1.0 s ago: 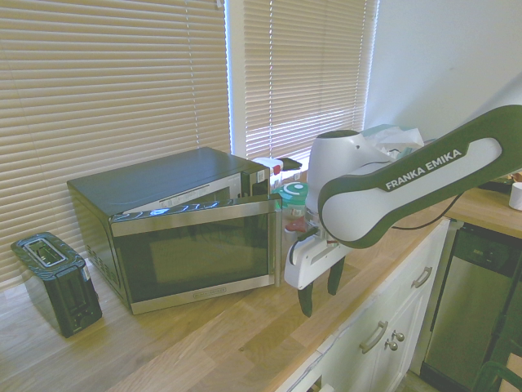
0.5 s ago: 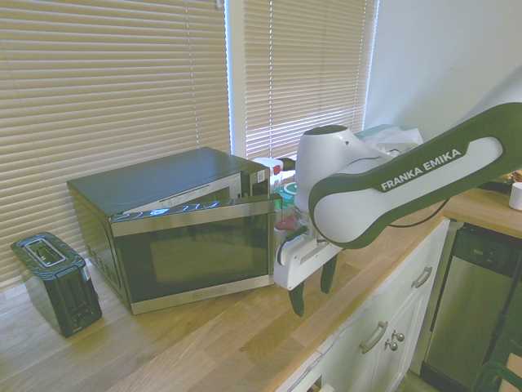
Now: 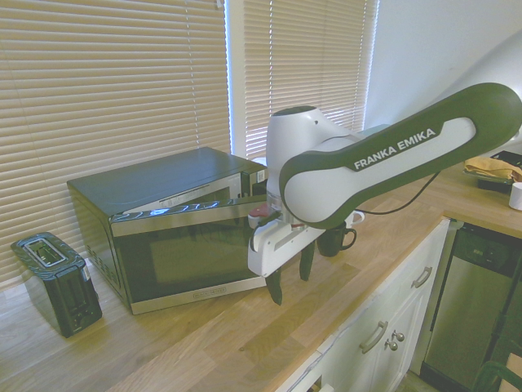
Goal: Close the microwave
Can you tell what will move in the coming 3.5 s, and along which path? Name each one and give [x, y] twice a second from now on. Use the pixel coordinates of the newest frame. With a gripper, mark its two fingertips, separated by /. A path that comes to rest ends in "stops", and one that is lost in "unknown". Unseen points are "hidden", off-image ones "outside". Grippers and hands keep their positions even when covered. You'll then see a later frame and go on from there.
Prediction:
microwave door: [199, 252] [199, 252] [196, 247] [191, 242] [188, 239] stops
robot gripper: [279, 305]/[304, 280] [258, 285]/[285, 264] [244, 265]/[271, 246] [229, 242]/[257, 226] [220, 230]/[248, 216] [213, 223]/[240, 209] [212, 232]/[241, 217] [225, 251]/[251, 234]

